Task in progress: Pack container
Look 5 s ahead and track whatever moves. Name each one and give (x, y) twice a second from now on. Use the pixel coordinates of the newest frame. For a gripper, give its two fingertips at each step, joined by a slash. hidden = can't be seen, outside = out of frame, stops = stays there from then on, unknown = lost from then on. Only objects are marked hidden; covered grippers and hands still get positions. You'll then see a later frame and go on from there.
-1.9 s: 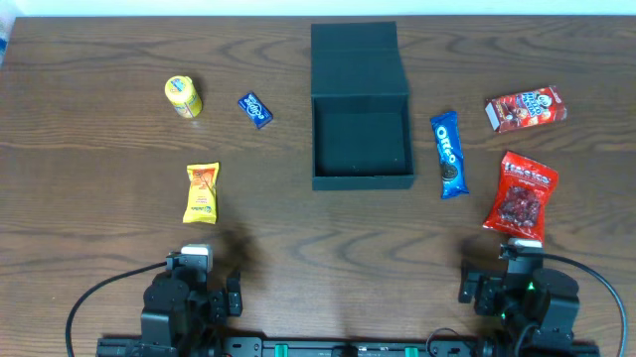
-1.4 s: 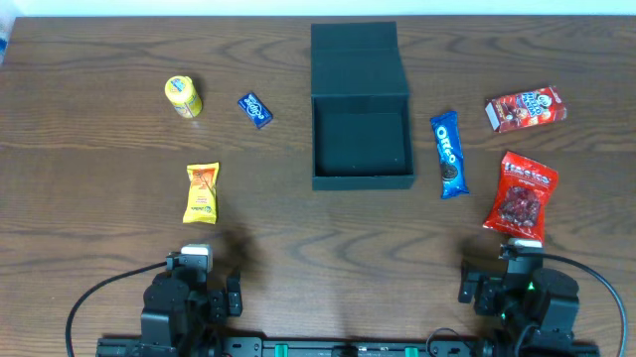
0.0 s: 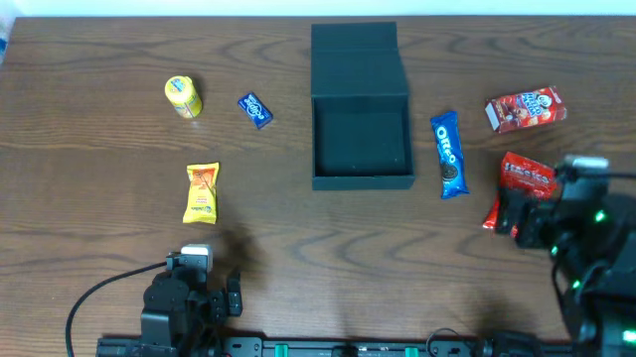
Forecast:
right gripper: (502, 194)/(578, 201) (483, 162)/(558, 178) (465, 130)/(537, 155) (496, 133)/(526, 197) (515, 78)/(529, 143) (539, 64)/(551, 123) (530, 70)/(544, 125) (522, 76)/(537, 128) (517, 79)/(533, 129) (515, 81)/(531, 132) (513, 85)/(529, 133)

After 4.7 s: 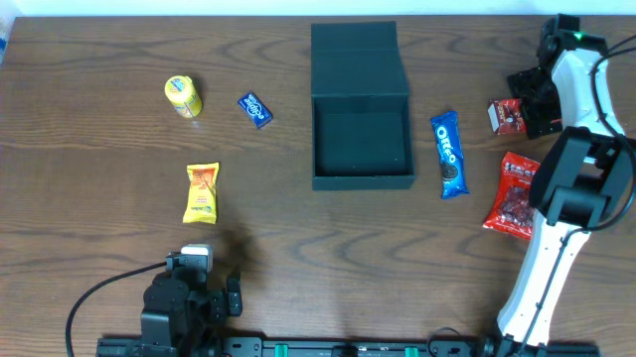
red Hello Panda box: (529, 113) (528, 116) (528, 118) (528, 121) (528, 103) (480, 74) (376, 79) (340, 97) (338, 107) (330, 121) (328, 127)
right gripper: (514, 82)/(531, 133) (512, 87)/(528, 133) (511, 92)/(525, 133) (510, 97)/(522, 133) (509, 82)/(527, 116) (462, 67)/(490, 85) (359, 86)/(395, 85) (321, 104)/(358, 102) (321, 112)/(355, 112) (312, 124)/(347, 123) (311, 130)/(345, 128)

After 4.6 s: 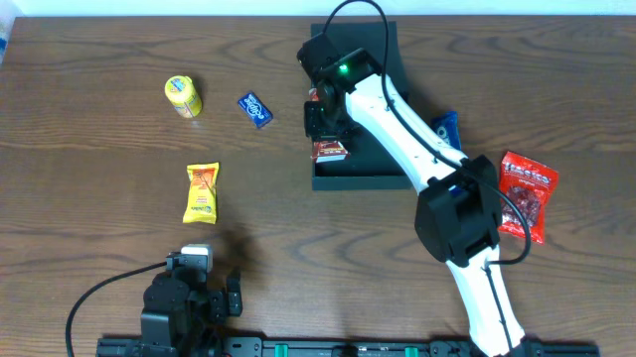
red Hello Panda box: (328, 124) (328, 128) (330, 134) (327, 139) stops
right gripper: (310, 127)/(345, 125) (311, 131)/(345, 128) (313, 136)/(346, 133) (307, 137)/(359, 135) (310, 116)/(378, 116) (382, 122)/(458, 122) (449, 168)/(518, 179) (481, 183)/(542, 199) (501, 187)/(554, 204) (499, 184)/(550, 199) (501, 188)/(548, 201)

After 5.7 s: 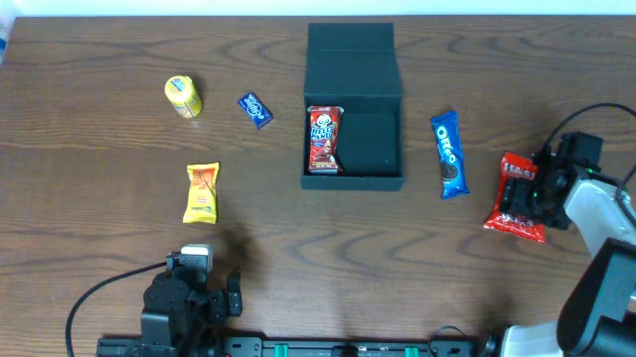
red candy bag: (521, 197) (521, 196) (521, 195) (523, 194) (511, 185) (500, 175) (475, 163) (430, 148) (385, 132) (368, 130) (370, 137)
right gripper: (503, 193)/(546, 204) (507, 195)/(540, 203) (510, 196)/(535, 202) (513, 196)/(532, 201) (504, 190)/(524, 195) (494, 184)/(516, 189) (470, 174)/(491, 178) (423, 156)/(443, 160) (376, 139)/(394, 141) (358, 135)/(375, 137) (359, 135)/(388, 138)

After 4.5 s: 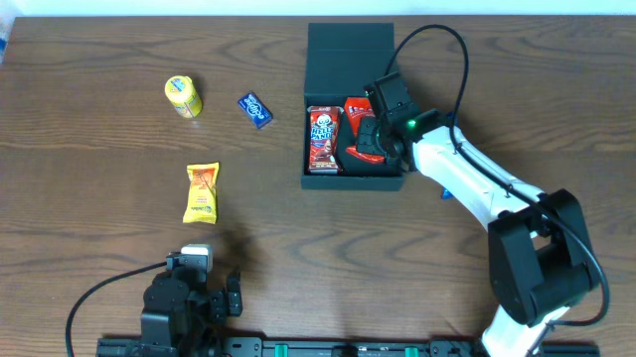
right gripper: (358, 135)/(375, 137) (359, 135)/(388, 138) (376, 135)/(419, 138) (431, 164)/(476, 164) (442, 157)/(481, 158) (427, 155)/(463, 154) (424, 156)/(460, 154) (424, 157)/(458, 155) (429, 159)/(456, 157) (434, 160)/(454, 158) (435, 161)/(455, 159)

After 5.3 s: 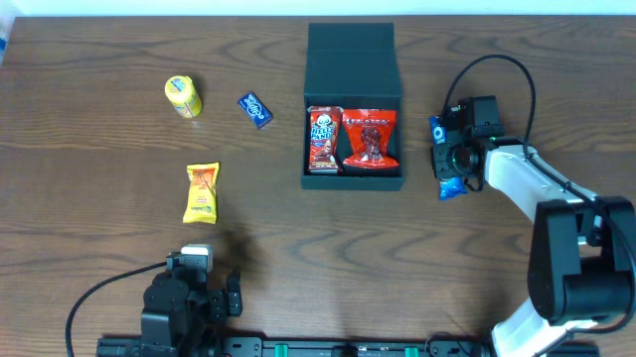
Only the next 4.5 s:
blue Oreo pack: (447, 157) (433, 151) (419, 145) (404, 139) (379, 136) (354, 133) stops
right gripper: (435, 161)/(455, 159) (421, 159)/(442, 158) (406, 158)/(429, 157) (392, 157)/(416, 157) (367, 147)/(390, 147) (342, 138)/(363, 138) (340, 139)/(362, 139) (338, 140)/(365, 140) (336, 126)/(371, 126) (367, 134)/(409, 134)

